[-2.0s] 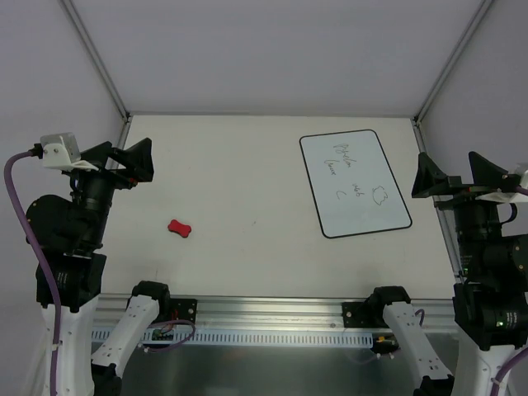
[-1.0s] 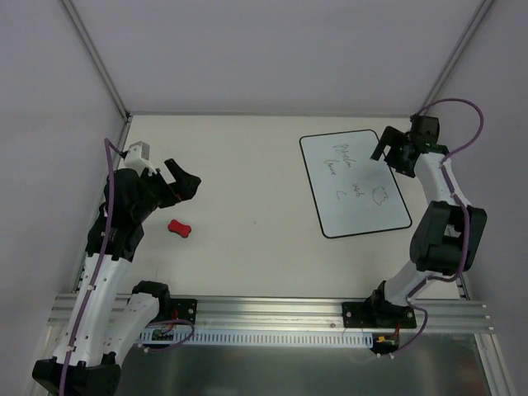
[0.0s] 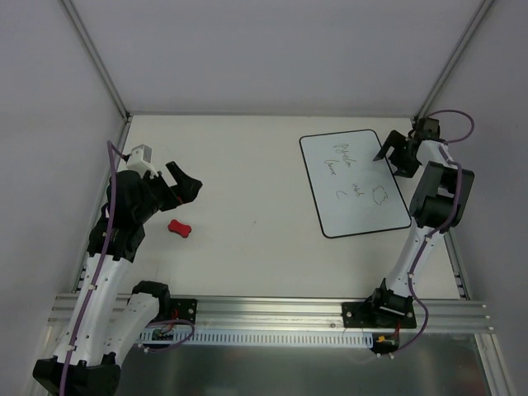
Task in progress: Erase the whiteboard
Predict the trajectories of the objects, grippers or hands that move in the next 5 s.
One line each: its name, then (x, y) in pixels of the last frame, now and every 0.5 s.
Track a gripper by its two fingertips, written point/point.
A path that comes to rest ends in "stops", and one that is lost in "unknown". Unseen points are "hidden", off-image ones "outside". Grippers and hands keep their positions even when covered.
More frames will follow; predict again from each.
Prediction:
black-framed whiteboard: (353, 182) (347, 183) (318, 192) (294, 206) (290, 217) stops
red bone-shaped eraser: (180, 229) (180, 229) (180, 229) (180, 229) (180, 229) (180, 229) (180, 229) (180, 229) (180, 229) (179, 226) (246, 187)
robot's left gripper: (174, 189)/(199, 181) (174, 189)/(199, 181) (174, 192)/(199, 185) (176, 197)/(200, 189) (171, 212)/(195, 196) (168, 225)/(187, 208) (175, 228)/(187, 217) (175, 229)/(186, 218) (174, 233)/(183, 223) (177, 230)/(182, 225) (243, 184)/(250, 184)
robot's right gripper: (375, 160)/(395, 174) (372, 162)/(388, 173) (342, 184)/(361, 188) (324, 205)/(341, 204) (321, 217)/(342, 214) (329, 208)/(358, 204) (333, 219)/(361, 215) (333, 221)/(361, 217) (331, 222)/(359, 217) (331, 223)/(359, 218) (330, 230)/(358, 230)

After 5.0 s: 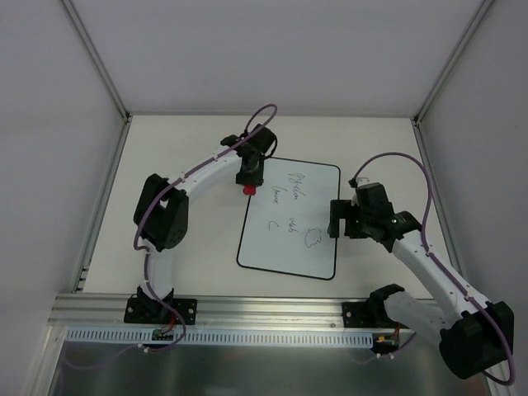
red bone-shaped eraser: (250, 185) (264, 184) (277, 190) (280, 199) (260, 192) (272, 200) (284, 205) (270, 189) (283, 200) (271, 218) (268, 229)
robot's left gripper: (246, 184)/(254, 185) (268, 180)/(275, 182) (277, 191)/(283, 195) (272, 198)/(278, 201) (258, 193)/(265, 195) (277, 205)/(283, 207) (279, 203)/(285, 205) (267, 190)/(273, 191) (288, 203)/(294, 205) (264, 221)/(271, 223) (266, 232)/(273, 234)
robot's right gripper: (329, 230)/(357, 230) (328, 230)/(355, 231) (326, 235)/(352, 237) (330, 234)/(352, 239) (334, 235)/(345, 239) (337, 232)/(340, 233) (335, 231)/(337, 231) (333, 230)/(334, 230) (333, 230)/(334, 230) (331, 230)/(332, 230) (329, 229)/(329, 229)

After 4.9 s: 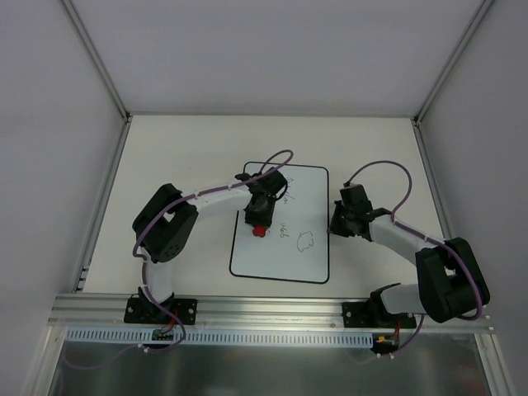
red bone-shaped eraser: (261, 226) (285, 238) (270, 225) (279, 226) (290, 232) (299, 234) (298, 230) (283, 219) (267, 186) (267, 182) (275, 184)
robot's left gripper: (258, 228)/(265, 230) (281, 239)/(288, 241) (261, 223)/(268, 223) (280, 228)/(286, 230) (291, 241)/(297, 244) (298, 230)/(304, 233) (302, 235)/(308, 239) (280, 222)/(286, 224) (262, 184)/(269, 185) (264, 183)/(270, 184) (272, 184)/(278, 185)
robot's right gripper: (329, 229)/(330, 230) (328, 228)/(328, 228) (324, 226)/(324, 226) (324, 226)/(324, 226) (325, 227)/(325, 227) (342, 222)/(353, 227) (347, 229)/(358, 233) (339, 237)/(344, 239) (326, 230)/(333, 232) (322, 226)/(326, 227) (323, 225)/(325, 226)

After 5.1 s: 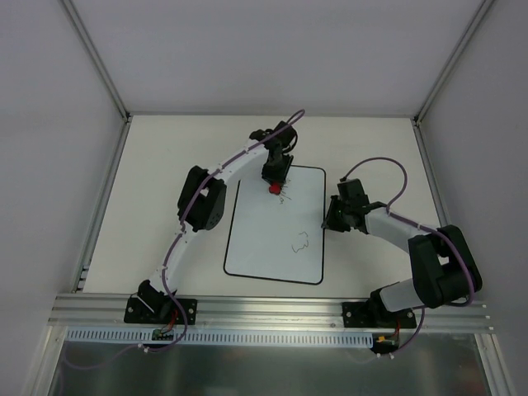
red bone-shaped eraser: (276, 184) (281, 191) (284, 196) (284, 196) (284, 195) (266, 181) (276, 177) (289, 187) (260, 173) (287, 186) (261, 184)
robot's left gripper: (276, 186)/(282, 188) (285, 196)/(291, 198) (278, 197)/(289, 199) (280, 193)/(290, 195) (282, 194)/(288, 195) (265, 179)/(270, 180) (273, 174)/(278, 175) (291, 187)/(296, 189) (259, 172)/(265, 173) (286, 185)/(291, 187) (259, 184)/(265, 185)

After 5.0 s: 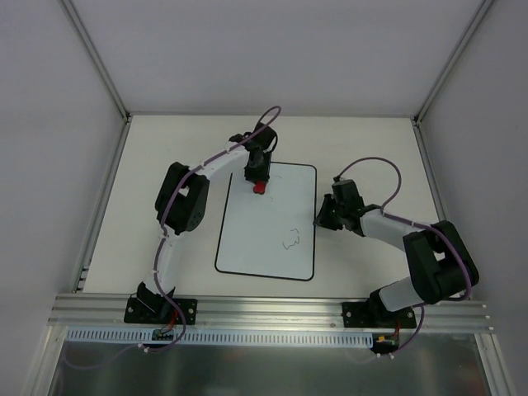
red bone-shaped eraser: (261, 184) (276, 202) (268, 192) (262, 177) (284, 185) (288, 195) (284, 220) (294, 253) (280, 239) (264, 232) (225, 224)
robot's left gripper: (259, 184)/(265, 185) (281, 209)/(286, 210) (261, 186)/(267, 187) (262, 175)/(267, 177) (285, 183)/(290, 186) (287, 194)/(291, 197) (283, 219)/(288, 222) (292, 252)/(297, 255) (276, 237)/(281, 238) (264, 232)/(269, 233) (223, 221)/(230, 221)

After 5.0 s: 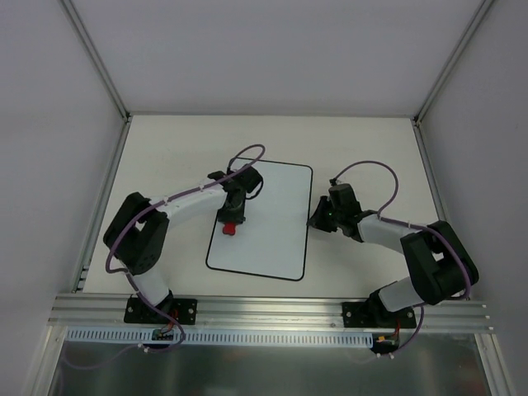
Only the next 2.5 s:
red bone-shaped eraser: (230, 224) (195, 216) (191, 209) stops
robot's left gripper: (228, 222)/(234, 222) (186, 211)/(191, 210) (179, 208)/(199, 202) (144, 158)/(177, 149) (71, 151)/(115, 141) (55, 156)/(102, 146)
robot's right gripper: (309, 223)/(310, 223) (319, 222)/(343, 224) (335, 211)/(365, 210) (390, 173)/(431, 174) (450, 161)/(505, 166) (456, 155)/(513, 161)

